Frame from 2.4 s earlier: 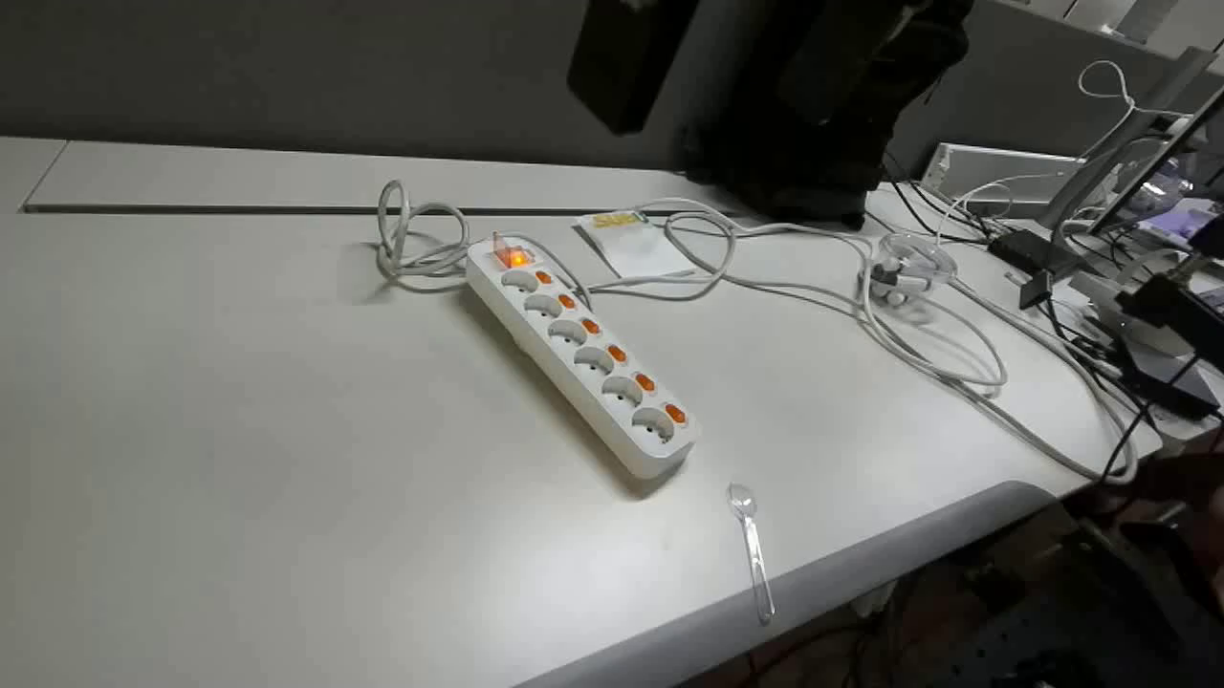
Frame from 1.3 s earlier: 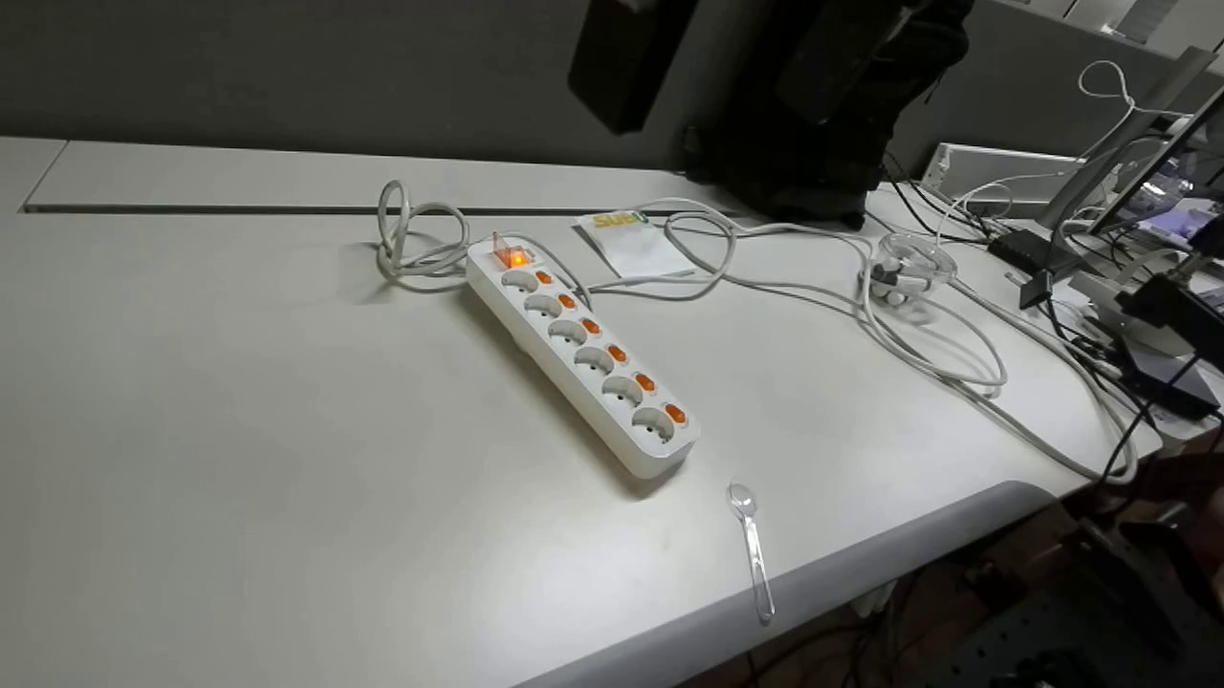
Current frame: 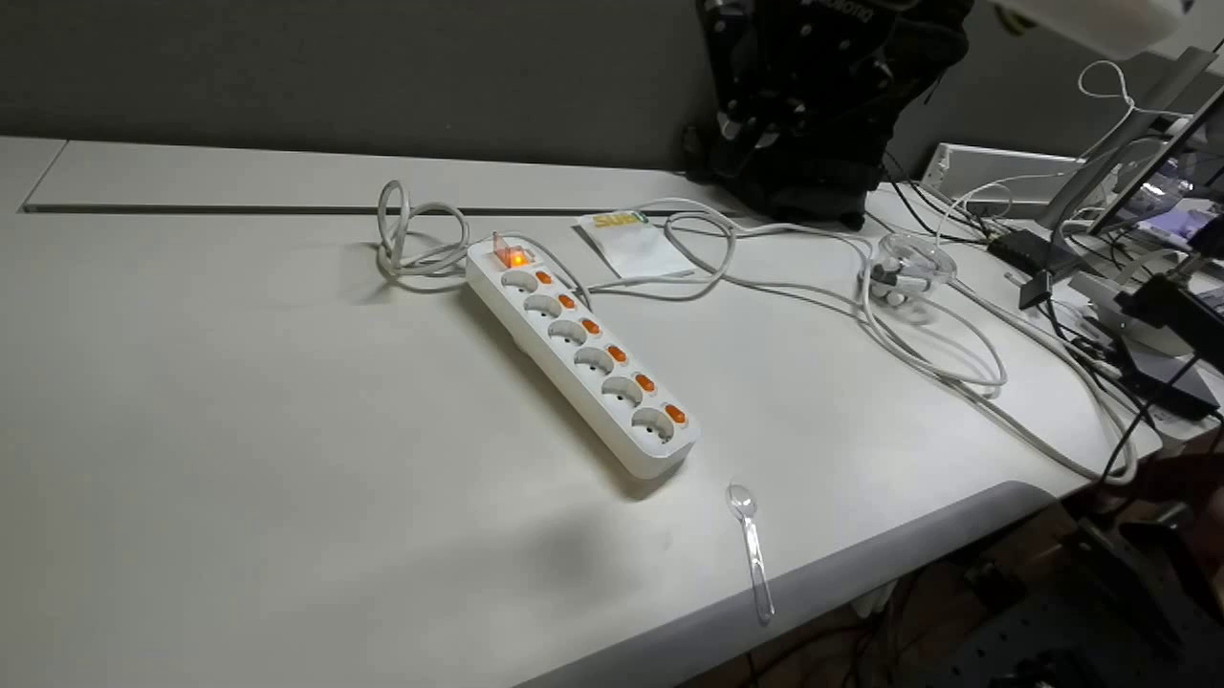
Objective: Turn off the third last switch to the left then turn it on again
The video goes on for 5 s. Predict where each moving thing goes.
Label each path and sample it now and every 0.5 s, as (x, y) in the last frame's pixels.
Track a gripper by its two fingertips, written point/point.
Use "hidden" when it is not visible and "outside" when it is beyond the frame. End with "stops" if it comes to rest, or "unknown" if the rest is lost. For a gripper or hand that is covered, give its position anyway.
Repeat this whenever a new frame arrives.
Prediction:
gripper: (725, 160)/(721, 159) (694, 188)/(693, 187) (677, 212)/(676, 212) (664, 270)/(663, 270) (654, 312)/(653, 312) (646, 324)/(645, 324) (644, 317)/(643, 317) (646, 334)/(645, 334) (638, 345)/(637, 346) (626, 352)/(626, 352) (625, 355)/(624, 355)

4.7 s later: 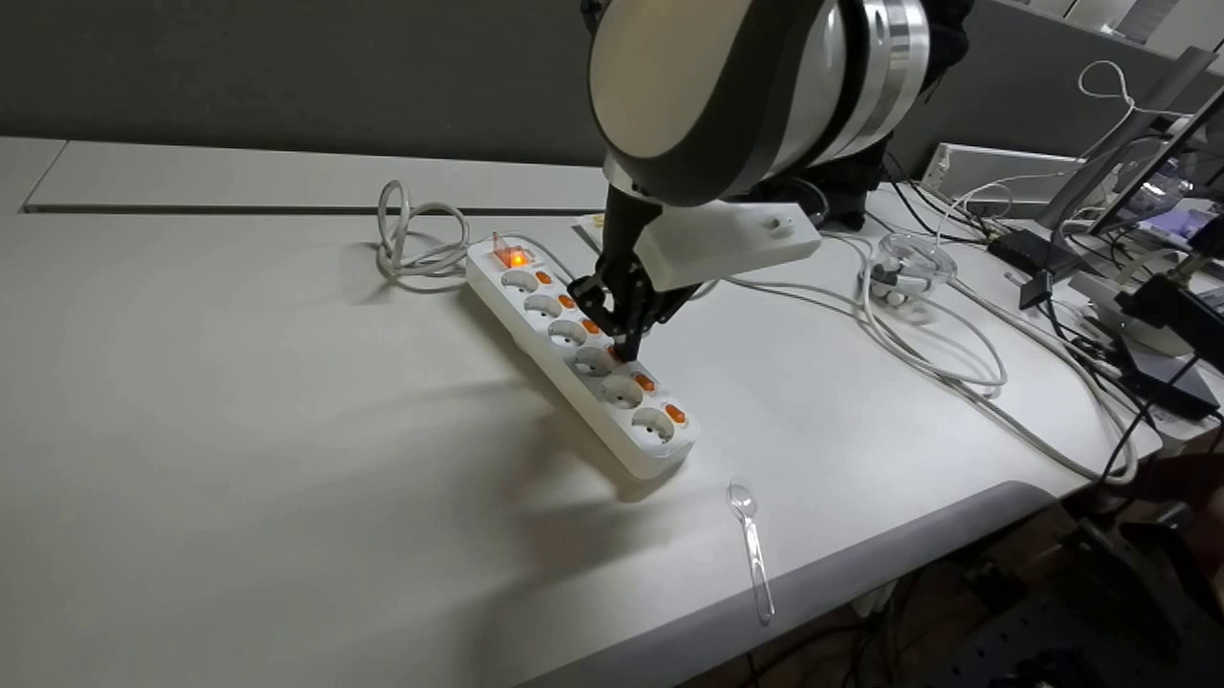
gripper: (625, 355)/(624, 355) (624, 355)/(624, 355) (608, 341)/(607, 341) (603, 340)/(602, 340) (602, 340)/(601, 340) (596, 342)/(595, 342) (593, 357)/(593, 358) (626, 328)/(626, 328) (644, 323)/(643, 323) (635, 341)/(634, 341) (609, 355)/(608, 355)

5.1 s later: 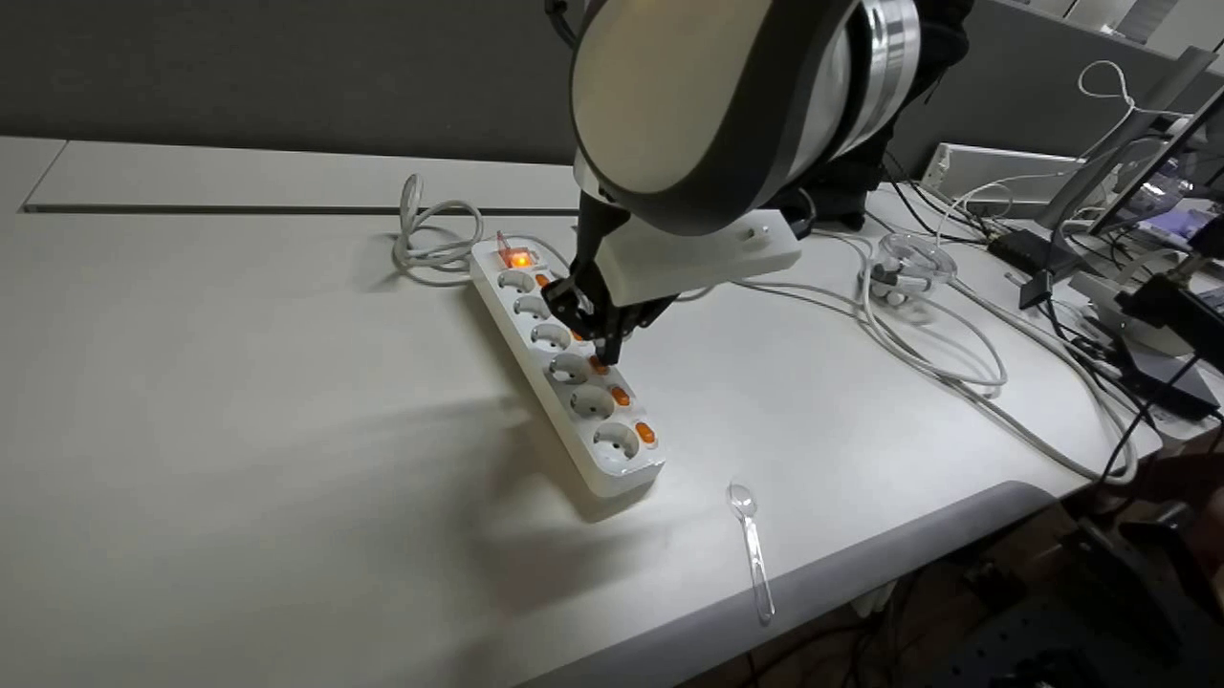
gripper: (606, 357)/(606, 357) (595, 361)/(594, 361) (595, 362)/(594, 362) (595, 362)/(594, 362) (596, 363)/(595, 363) (596, 364)/(596, 364) (604, 369)/(603, 369) (611, 369)/(610, 369) (611, 370)/(610, 370) (612, 373)/(611, 373) (610, 381)/(610, 381)

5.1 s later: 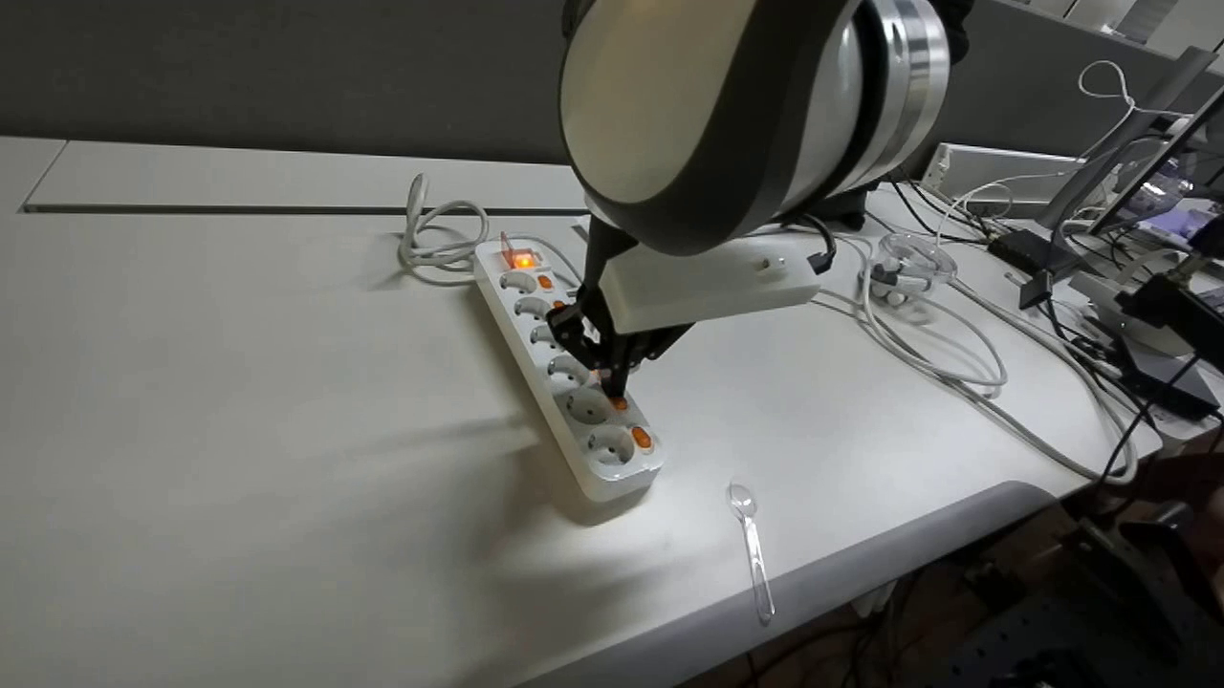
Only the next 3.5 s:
gripper: (612, 389)/(611, 389) (635, 416)/(634, 416) (643, 392)/(642, 392) (634, 387)/(633, 387) (625, 400)/(624, 400) stops

